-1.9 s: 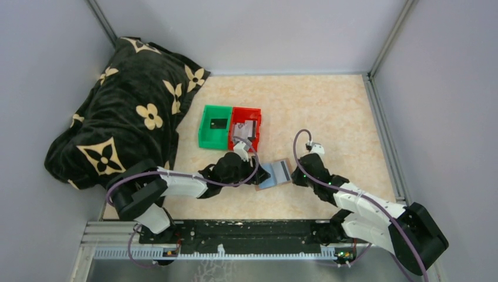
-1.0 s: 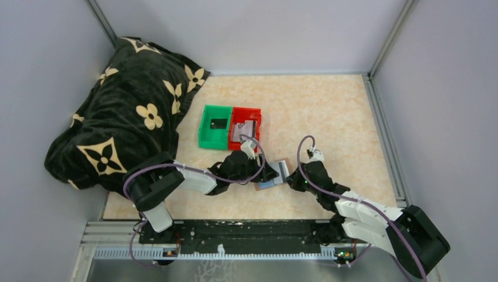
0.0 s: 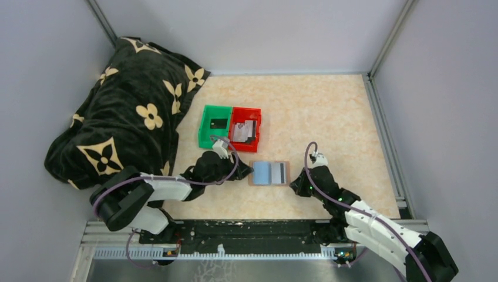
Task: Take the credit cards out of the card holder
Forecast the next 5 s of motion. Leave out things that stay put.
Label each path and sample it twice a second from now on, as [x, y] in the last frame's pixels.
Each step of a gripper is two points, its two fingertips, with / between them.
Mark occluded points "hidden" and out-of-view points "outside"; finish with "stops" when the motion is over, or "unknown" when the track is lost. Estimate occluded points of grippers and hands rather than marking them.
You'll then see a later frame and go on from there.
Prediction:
grey credit card with black stripe: [278, 173] [277, 175] [277, 177] [277, 178] [277, 178] [275, 177] [273, 175] [272, 176] [272, 176] [270, 178] [264, 178]
robot's left gripper: [245, 169]/[253, 170] [248, 172]/[257, 173] [260, 161]/[268, 162] [265, 162]/[275, 164] [264, 169]/[274, 172] [268, 169]/[277, 172] [271, 174]/[276, 174] [274, 176]/[278, 175] [277, 178]/[280, 177] [273, 181]/[275, 180] [266, 181]/[267, 180]
robot's right gripper: [291, 184]/[291, 184] [291, 179]/[291, 179] [285, 172]/[285, 172] [284, 172]/[284, 172] [286, 179]/[286, 179] [283, 177]/[283, 177] [281, 176]/[281, 176] stops

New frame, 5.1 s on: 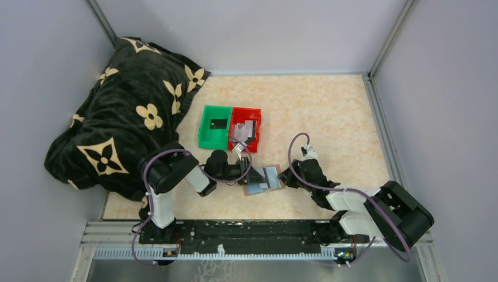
grey credit card with black stripe: [263, 178] [257, 175] [256, 173] [261, 175] [265, 175] [262, 167] [250, 145] [238, 129] [238, 134] stops
robot's left gripper: [265, 181]/[267, 180] [258, 177]/[259, 177] [256, 175]/[256, 175] [261, 175]/[261, 175] [266, 180]/[266, 180] [264, 179]/[264, 179] [237, 159]/[244, 164] [224, 163]/[235, 167] [224, 165]/[236, 169] [232, 164]/[240, 168] [250, 178]/[250, 178]
robot's right gripper: [279, 175]/[279, 175] [278, 175]/[278, 175] [275, 173]/[275, 173] [271, 175]/[273, 174] [269, 175]/[271, 175] [269, 174]/[269, 174] [253, 134]/[253, 134] [241, 130]/[241, 130] [240, 132]/[243, 132] [251, 127]/[256, 127] [276, 164]/[281, 164]

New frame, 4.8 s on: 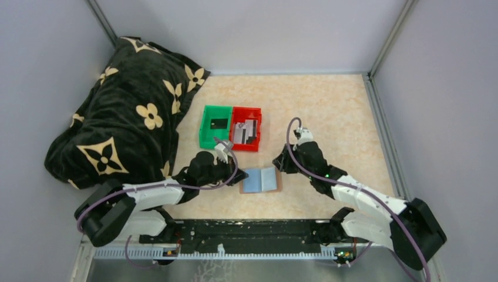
brown card holder with blue sleeves: [261, 180] [261, 180] [259, 181] [259, 181] [264, 181] [268, 181] [270, 182] [270, 182] stops
robot's left gripper: [248, 175]/[248, 175] [248, 182]/[248, 182] [244, 185]/[244, 185] [243, 184]/[249, 185] [247, 185]/[254, 186] [256, 180]/[262, 181] [257, 179]/[263, 180] [256, 176]/[263, 177] [255, 179]/[262, 180] [262, 180]/[268, 181] [272, 181]/[276, 182]
robot's right gripper: [273, 161]/[278, 161] [275, 181]/[280, 180] [272, 183]/[272, 183] [268, 181]/[268, 181] [269, 181]/[269, 181] [274, 184]/[274, 184] [281, 176]/[281, 176] [275, 182]/[275, 182] stops

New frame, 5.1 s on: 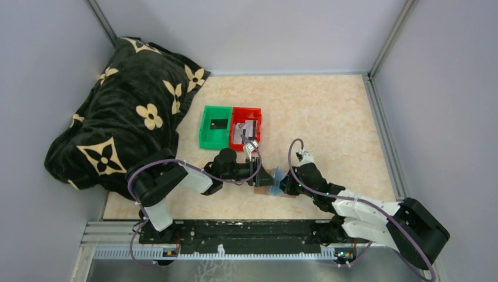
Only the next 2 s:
robot's left gripper: [274, 181]/[278, 183] [282, 182]/[286, 184] [274, 168]/[281, 171] [236, 154]/[253, 157] [222, 156]/[240, 158]
robot's right gripper: [278, 184]/[278, 184] [283, 181]/[283, 181] [287, 177]/[295, 178] [294, 163]/[313, 163] [292, 161]/[311, 161]

